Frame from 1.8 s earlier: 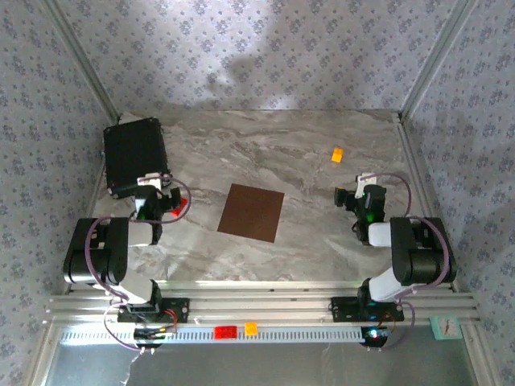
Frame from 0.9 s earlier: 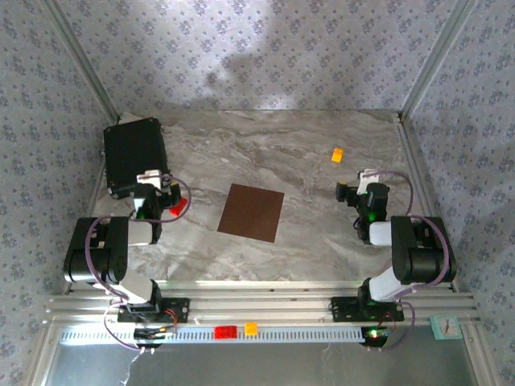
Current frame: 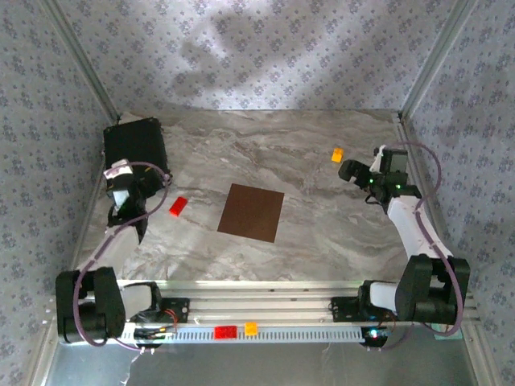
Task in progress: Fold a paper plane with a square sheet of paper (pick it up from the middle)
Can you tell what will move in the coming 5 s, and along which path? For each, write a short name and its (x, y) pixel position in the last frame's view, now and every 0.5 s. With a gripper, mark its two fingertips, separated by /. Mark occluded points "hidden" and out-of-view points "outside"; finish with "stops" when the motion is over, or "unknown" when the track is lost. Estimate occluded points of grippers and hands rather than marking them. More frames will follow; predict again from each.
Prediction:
brown paper sheet: (251, 212) (251, 212) (251, 213) (257, 213) (262, 212) stops
robot's left gripper: (120, 185)/(147, 171) (154, 193)/(173, 178) (171, 211)/(190, 196) (193, 207)/(214, 196) (218, 203)/(244, 198) (247, 206)/(275, 206) (250, 207)/(277, 208) stops
robot's right gripper: (345, 169)/(368, 181) (279, 197)/(300, 208) (248, 211)/(267, 218) (259, 215)/(277, 219) (302, 189)/(324, 197) (321, 204)/(340, 219) (319, 208)/(338, 222) (319, 210)/(337, 224) stops

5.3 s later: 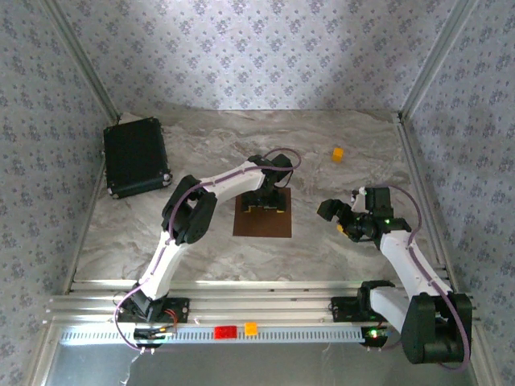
brown paper sheet: (262, 212) (264, 213) (266, 214) (273, 210) (284, 204) (286, 207) (276, 218) (274, 219) (271, 219) stops
robot's left gripper: (250, 211)/(275, 211) (251, 211)/(274, 212) (257, 212)/(272, 212) (268, 212)/(278, 209) (278, 204)/(285, 199) (280, 208)/(286, 202) (265, 220)/(276, 214) (251, 219)/(266, 215) stops
robot's right gripper: (319, 211)/(337, 226) (320, 211)/(338, 226) (325, 210)/(342, 229) (326, 202)/(340, 219) (323, 198)/(336, 214) (318, 198)/(330, 214) (306, 205)/(317, 217) (298, 211)/(306, 219) (289, 216)/(291, 218) (277, 219)/(277, 219) (277, 223)/(277, 223)

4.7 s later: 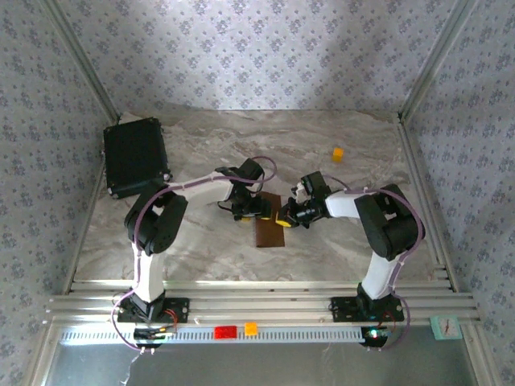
robot's right gripper: (277, 221)/(278, 221) (275, 225)/(275, 225) (275, 224)/(275, 224) (274, 222)/(275, 223) (305, 200)/(307, 202) (312, 214)/(314, 216) (312, 215)/(315, 217) (313, 217)/(315, 219) (312, 218)/(315, 220) (309, 220)/(312, 222) (308, 222)/(310, 224)

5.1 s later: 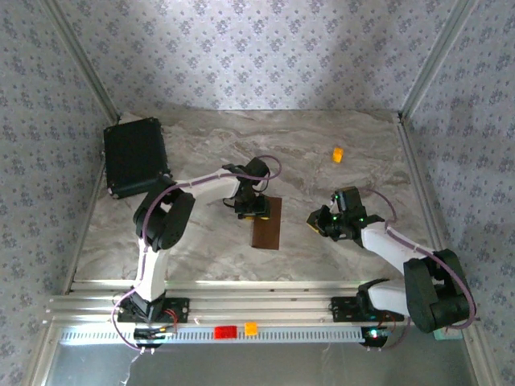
robot's left gripper: (251, 219)/(264, 218) (251, 219)/(265, 218) (251, 219)/(264, 219) (251, 219)/(265, 219) (251, 219)/(265, 219) (251, 219)/(265, 219) (252, 218)/(266, 218) (258, 209)/(263, 208) (272, 208)/(272, 208) (270, 218)/(270, 218) (264, 222)/(264, 222)
robot's right gripper: (308, 222)/(310, 224) (304, 221)/(306, 223) (300, 222)/(303, 225) (296, 223)/(298, 225) (281, 220)/(282, 221) (272, 219)/(273, 219) (274, 221)/(275, 221) (278, 224)/(278, 224) stops

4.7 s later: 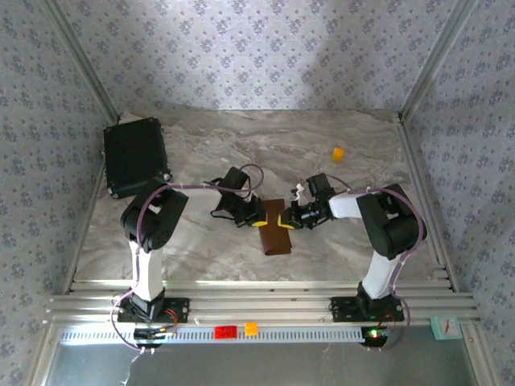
robot's left gripper: (265, 223)/(265, 222) (264, 217)/(264, 217) (263, 215)/(263, 214) (262, 211)/(262, 211) (260, 208)/(261, 208) (256, 202)/(256, 202) (259, 197)/(260, 197) (263, 204)/(263, 204) (253, 198)/(253, 198) (268, 215)/(268, 215) (265, 228)/(266, 228)

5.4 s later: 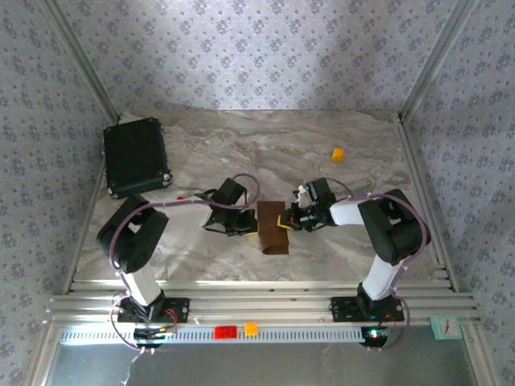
robot's left gripper: (256, 231)/(257, 231) (268, 233)/(268, 233) (259, 243)/(260, 243) (266, 236)/(266, 235) (260, 249)/(261, 249) (256, 247)/(256, 247) (265, 248)/(265, 248) (260, 256)/(260, 256) (250, 246)/(251, 246) (254, 214)/(255, 213) (265, 205)/(266, 205)
robot's right gripper: (280, 225)/(280, 225) (280, 225)/(280, 225) (280, 225)/(280, 225) (280, 225)/(280, 225) (280, 224)/(280, 225) (280, 225)/(281, 225) (280, 225)/(281, 225) (280, 225)/(281, 225) (280, 224)/(280, 224) (288, 215)/(292, 218) (291, 232)/(299, 236)

